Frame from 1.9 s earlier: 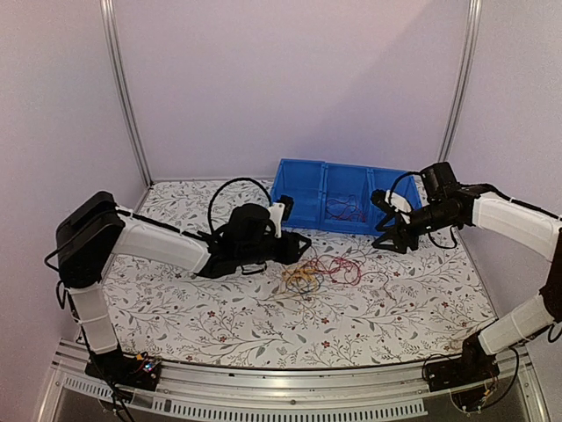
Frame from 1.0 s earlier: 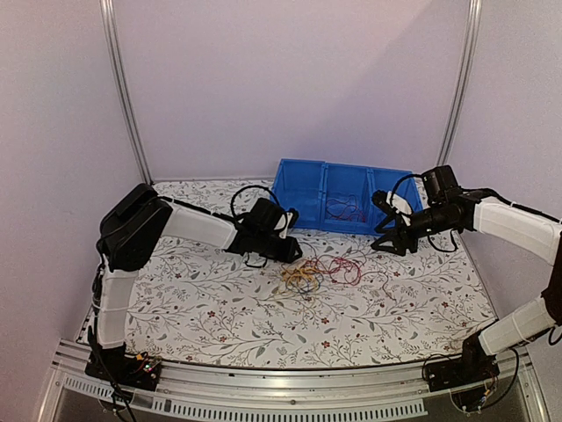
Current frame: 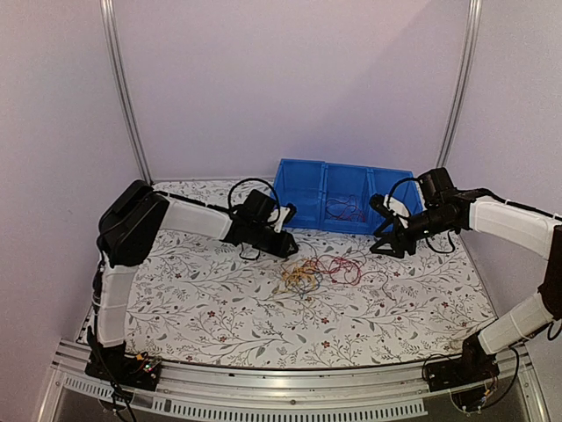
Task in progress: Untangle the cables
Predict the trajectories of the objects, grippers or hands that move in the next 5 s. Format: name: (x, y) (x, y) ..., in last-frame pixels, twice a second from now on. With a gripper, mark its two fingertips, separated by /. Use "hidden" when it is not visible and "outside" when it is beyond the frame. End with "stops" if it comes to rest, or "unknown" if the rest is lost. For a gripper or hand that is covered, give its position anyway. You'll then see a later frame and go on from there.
red cable: (335, 270) (335, 270) (350, 275) (353, 278) (351, 273) (350, 248) (379, 164) (375, 133) (358, 141) (350, 180) (346, 203)
yellow cable: (299, 279) (299, 279) (304, 284) (304, 285) (305, 284) (315, 279) (311, 286) (304, 288) stops
blue cable: (304, 284) (304, 284) (310, 288) (310, 289) (311, 288) (319, 282) (317, 289) (311, 293) stops
robot's left gripper: (289, 248)/(297, 250) (297, 246)/(297, 246) (330, 234)/(331, 234) (327, 237)/(327, 237) (334, 226)/(334, 226) (338, 227)/(339, 228) (320, 261)/(322, 261) (297, 271)/(304, 272) (290, 282)/(299, 285) (290, 286)/(300, 290) (290, 286)/(300, 290)
robot's right gripper: (371, 250)/(375, 235) (367, 224)/(371, 208) (342, 232)/(343, 215) (349, 234)/(350, 217) (352, 240)/(349, 220) (346, 214)/(346, 214) (401, 95)/(401, 94) (390, 60)/(390, 59) (379, 72)/(379, 72) (358, 136)/(358, 135) (354, 174)/(358, 169)

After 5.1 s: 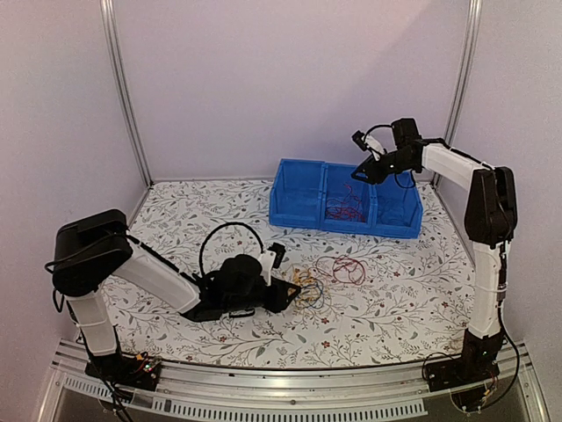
red cable: (344, 270) (344, 270) (344, 270) (344, 270) (347, 257) (353, 227) (361, 207) (374, 164) (362, 200) (356, 207) (354, 209)
robot's left gripper: (290, 286)/(300, 290) (298, 276)/(307, 282) (311, 269)/(321, 278) (311, 272)/(321, 281) (317, 268)/(328, 277) (341, 222)/(357, 235) (348, 250)/(348, 250) (325, 276)/(325, 276) (318, 242)/(332, 254) (332, 201)/(352, 215) (340, 196)/(353, 203)
robot's right gripper: (353, 176)/(359, 170) (363, 202)/(370, 192) (362, 254)/(367, 243) (362, 264)/(368, 256) (366, 262)/(366, 262) (367, 200)/(367, 200) (379, 152)/(379, 152) (420, 74)/(420, 74) (394, 145)/(394, 145) (385, 156)/(385, 156) (381, 165)/(381, 165)

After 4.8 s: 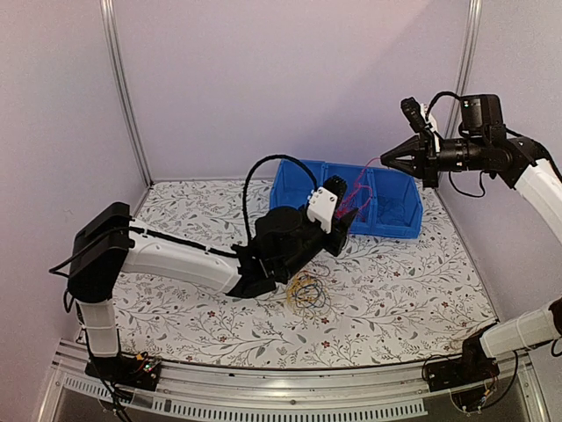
red cable: (355, 204) (354, 220) (353, 210) (352, 203) (353, 194) (334, 187) (324, 168) (313, 162) (310, 210) (306, 251) (304, 259)
yellow cable: (302, 289) (302, 289) (302, 289) (302, 289) (302, 289) (302, 289) (301, 288) (281, 278) (274, 275) stops
blue cable: (308, 294) (308, 294) (308, 294) (308, 294) (308, 294) (308, 294) (307, 291) (288, 277) (282, 272) stops
robot's left gripper: (340, 201)/(356, 210) (326, 176)/(336, 178) (301, 206)/(317, 212) (326, 197)/(348, 214) (338, 185)/(358, 196) (305, 168)/(322, 169) (261, 199)/(270, 198) (210, 208)/(220, 206) (210, 217)/(211, 217) (236, 199)/(236, 199) (233, 218)/(241, 218)
robot's right gripper: (383, 160)/(383, 160) (385, 166)/(385, 165) (393, 137)/(393, 137) (385, 144)/(385, 144) (384, 145)/(384, 145) (391, 134)/(391, 134) (435, 80)/(435, 80) (482, 54)/(482, 54) (471, 127)/(471, 126) (433, 200)/(439, 187) (353, 219)/(354, 213)

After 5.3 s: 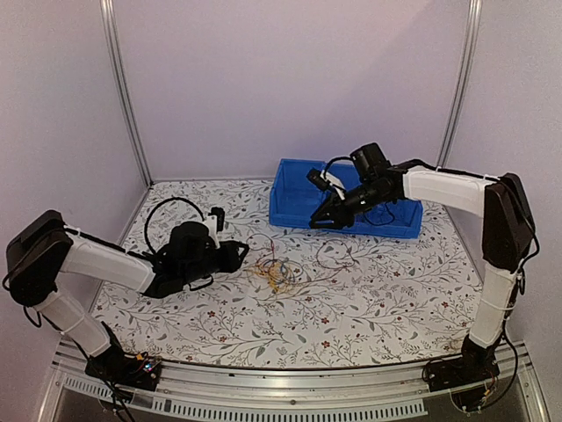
red cable: (304, 259) (304, 259) (304, 259) (304, 259) (304, 259) (305, 258) (307, 259) (309, 259) (309, 259) (309, 258) (306, 247)
robot's left gripper: (239, 248)/(248, 248) (248, 255)/(260, 254) (239, 258)/(251, 256) (239, 261)/(251, 259) (253, 248)/(266, 247) (260, 239)/(272, 239) (263, 231)/(276, 233) (264, 232)/(274, 233) (268, 231)/(276, 234) (271, 229)/(279, 231) (268, 205)/(281, 204)
robot's right gripper: (311, 225)/(313, 219) (279, 239)/(284, 234) (272, 250)/(277, 247) (274, 247)/(275, 247) (278, 249)/(278, 249) (276, 229)/(276, 229) (276, 231)/(276, 231) (279, 238)/(279, 237) (280, 238)/(280, 238) (281, 240)/(281, 240) (287, 210)/(287, 209)

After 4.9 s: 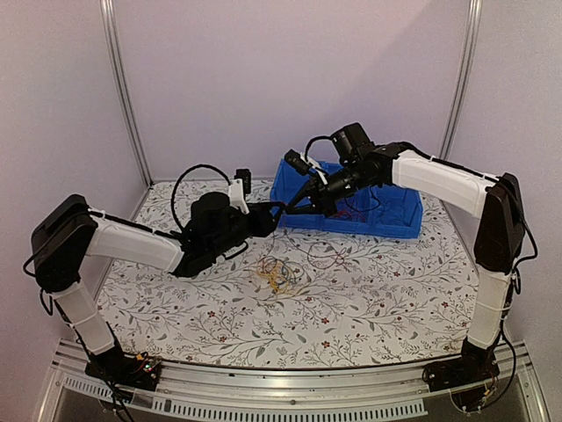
red cable: (306, 248) (302, 237) (274, 207) (371, 138) (419, 133) (305, 219) (323, 260) (312, 258) (318, 246) (323, 220) (322, 157)
yellow cable: (274, 277) (275, 270) (234, 234) (241, 231) (242, 231) (244, 232) hidden hidden hidden hidden hidden
blue cable: (282, 272) (284, 272) (239, 235) (239, 244) (242, 245) (242, 246) hidden hidden hidden hidden hidden
robot's left gripper: (268, 207)/(280, 206) (266, 188)/(282, 186) (227, 199)/(244, 193) (179, 242)/(196, 236) (205, 241)/(223, 238) (227, 212)/(248, 214) (288, 224)/(306, 238) (313, 226)/(321, 233) (307, 238)/(314, 244) (290, 210)/(303, 215) (251, 222)/(263, 222)
robot's right gripper: (286, 213)/(286, 213) (291, 192)/(291, 192) (323, 159)/(323, 159) (413, 67)/(413, 67) (410, 74)/(410, 74) (351, 193)/(351, 193) (336, 204)/(336, 204) (335, 200)/(335, 200) (334, 195)/(334, 195) (333, 190)/(333, 190) (398, 84)/(398, 83)

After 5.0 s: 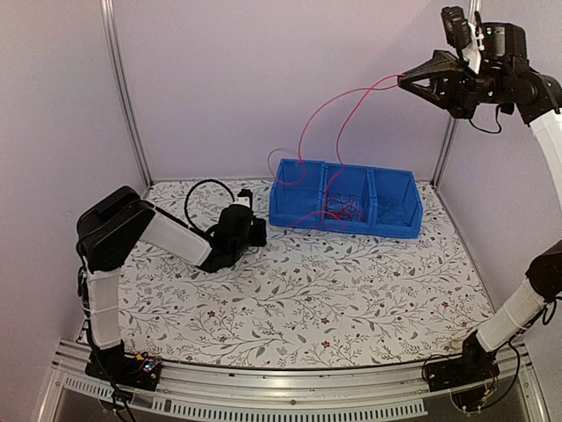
red cable: (322, 156) (380, 179) (328, 162) (362, 158) (361, 153) (356, 140) (356, 158) (347, 185) (346, 198) (345, 205) (349, 204)
robot's left gripper: (251, 222)/(263, 222) (225, 223)/(239, 222) (244, 227)/(259, 227) (239, 235)/(254, 236) (238, 237)/(253, 237) (240, 237)/(255, 238) (240, 238)/(255, 239) (239, 240)/(254, 241) (237, 243)/(252, 243) (224, 231)/(242, 230) (205, 219)/(223, 215)
robot's right gripper: (398, 84)/(398, 83) (390, 80)/(390, 80) (368, 83)/(368, 83) (372, 81)/(372, 81) (370, 85)/(370, 85) (380, 53)/(380, 53) (372, 73)/(372, 73) (362, 130)/(362, 130) (355, 158)/(355, 158) (345, 194)/(345, 194) (353, 198)/(362, 190)

